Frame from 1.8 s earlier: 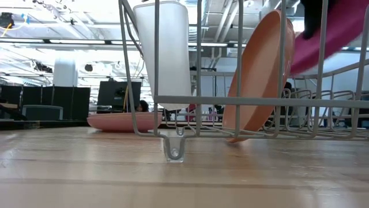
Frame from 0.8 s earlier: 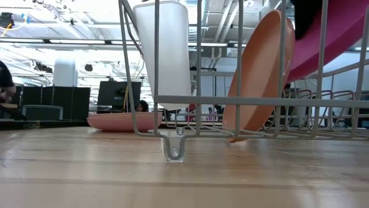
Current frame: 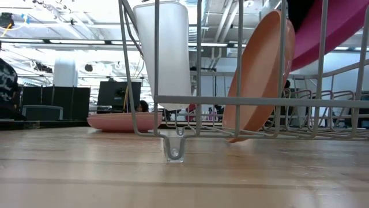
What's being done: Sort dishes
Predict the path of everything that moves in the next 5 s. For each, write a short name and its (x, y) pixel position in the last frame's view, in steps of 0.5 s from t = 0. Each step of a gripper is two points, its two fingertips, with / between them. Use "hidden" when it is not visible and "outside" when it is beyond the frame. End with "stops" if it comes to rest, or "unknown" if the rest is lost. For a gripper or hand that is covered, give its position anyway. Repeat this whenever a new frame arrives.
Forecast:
magenta plate: (323, 21) (326, 30) (328, 38) (329, 40) (329, 40) (328, 40) (329, 44) (330, 47) (324, 42) (315, 32) (307, 24)
orange plate: (259, 76) (259, 76) (259, 76) (259, 76) (259, 76) (259, 76) (259, 76) (259, 76) (250, 77) (236, 78) (225, 79)
robot's right gripper: (295, 35)/(295, 35) (292, 38)/(292, 38) (294, 46)/(294, 46) (294, 46)/(294, 46) (293, 46)/(293, 46) (296, 46)/(296, 46) (295, 46)/(296, 46) (294, 45)/(295, 46) (300, 44)/(300, 44) (300, 44)/(300, 44) (290, 31)/(290, 31)

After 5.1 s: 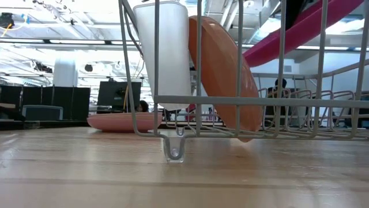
magenta plate: (307, 25) (310, 26) (310, 26) (314, 31) (315, 29) (315, 28) (311, 26) (304, 9) (296, 1) (291, 3) (286, 6)
robot's left gripper: outside outside (180, 18)/(182, 11) (196, 14)/(199, 7) (178, 20)/(179, 17) (195, 11)/(198, 5) outside outside outside outside outside
robot's right gripper: (289, 31)/(289, 31) (291, 30)/(291, 30) (291, 30)/(291, 30) (297, 33)/(297, 33) (298, 33)/(298, 33) (301, 31)/(301, 31) (295, 31)/(295, 31) (294, 15)/(294, 15) (295, 9)/(295, 9) (295, 9)/(295, 10) outside

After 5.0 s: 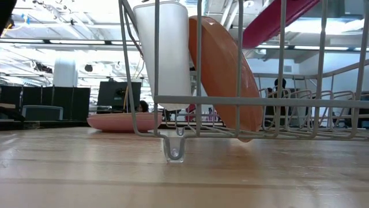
magenta plate: (286, 6) (262, 3) (238, 1) hidden hidden (234, 0) (225, 0) hidden (209, 0) (206, 0) (203, 0)
orange plate: (225, 79) (225, 79) (225, 79) (225, 79) (225, 79) (225, 79) (225, 79) (236, 66) (210, 71) (190, 88) (188, 93)
grey wire dish rack: (277, 74) (277, 74) (277, 74) (277, 74) (277, 74) (277, 74) (277, 74) (290, 69) (266, 73) (244, 83) (238, 88)
white utensil holder: (165, 55) (165, 55) (165, 55) (165, 55) (165, 55) (165, 55) (165, 55) (165, 41) (145, 49) (148, 74) (151, 81)
robot's right gripper: outside outside outside outside (345, 6)/(324, 23) (340, 46)/(342, 59) (364, 56)/outside (350, 69)/(351, 70) (332, 75)/(332, 75) (307, 82)/(307, 82) (296, 86)/(300, 88)

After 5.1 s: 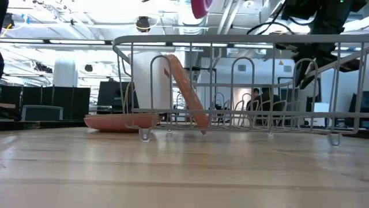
magenta plate: (202, 0) (216, 0) (234, 22) (235, 36) (236, 44) (236, 50) (236, 55) (235, 61) (234, 68) (235, 71) (234, 78)
orange plate: (187, 94) (198, 95) stops
grey wire dish rack: (238, 88) (249, 89) stops
white utensil holder: (151, 82) (163, 83) stops
robot's left gripper: outside outside outside outside outside (246, 1)/(246, 1) (243, 7)/(243, 7) (239, 15)/(240, 14) (234, 24)/(236, 21) (239, 30)/(241, 27) (234, 32)/(242, 19)
robot's right gripper: (296, 86)/(301, 88) (305, 63)/(322, 70) (302, 32)/(316, 45) (303, 30)/(316, 43) (304, 31)/(316, 43) (305, 31)/(317, 44) stops

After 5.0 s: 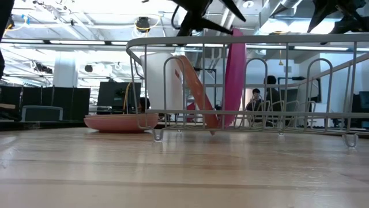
magenta plate: (234, 78) (231, 90) (231, 90) (234, 90) stops
orange plate: (198, 95) (198, 95) (198, 95) (204, 95) (203, 95) (223, 92) stops
robot's left gripper: (234, 32)/(242, 19) (199, 22)/(209, 8) (173, 45)/(185, 34) (177, 59)/(190, 49) (179, 60)/(191, 52) (209, 45)/(220, 32) (196, 47)/(206, 36) (136, 56)/(146, 51) (109, 80)/(119, 72) (110, 99)/(111, 96) (106, 114)/(104, 114)
robot's right gripper: (306, 33)/(319, 45) (306, 33)/(319, 45) (306, 33)/(319, 45) (306, 34)/(318, 45) (305, 34)/(318, 45) (306, 35)/(318, 46) (306, 35)/(319, 46) (305, 35)/(318, 46) (296, 31)/(310, 44) (287, 32)/(301, 44) (288, 27)/(302, 41)

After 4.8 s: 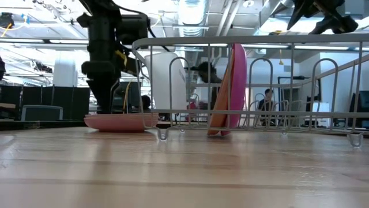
magenta plate: (234, 90) (234, 90) (234, 90) (234, 90) (234, 90) (235, 89) (235, 88) (235, 88) (235, 84) (237, 79) (240, 72)
grey wire dish rack: (254, 89) (254, 89) (254, 89) (254, 89) (254, 89) (254, 89) (254, 89) (254, 89) (255, 87) (257, 84) (258, 82)
white utensil holder: (167, 83) (167, 83) (167, 83) (167, 83) (167, 83) (167, 83) (167, 83) (167, 83) (162, 79) (158, 74) (158, 70)
light pink plate: (121, 122) (117, 123) (112, 123) stops
robot's left gripper: (108, 112)/(105, 112) (104, 114)/(103, 114) (104, 101)/(104, 101) (106, 95)/(106, 95) (106, 95)/(106, 95) (121, 79)/(121, 78) (132, 66)/(132, 66) (133, 66)/(133, 66) (131, 66)/(131, 66) (126, 67)/(126, 67) (126, 67)/(126, 67)
robot's right gripper: (287, 30)/(301, 43) (289, 26)/(303, 40) (289, 26)/(303, 40) (250, 14)/(263, 32) (231, 26)/(247, 43) (235, 43)/(248, 52) (240, 47)/(246, 50) (233, 48)/(251, 58) (224, 53)/(240, 63) (227, 47)/(237, 54) (228, 42)/(237, 49)

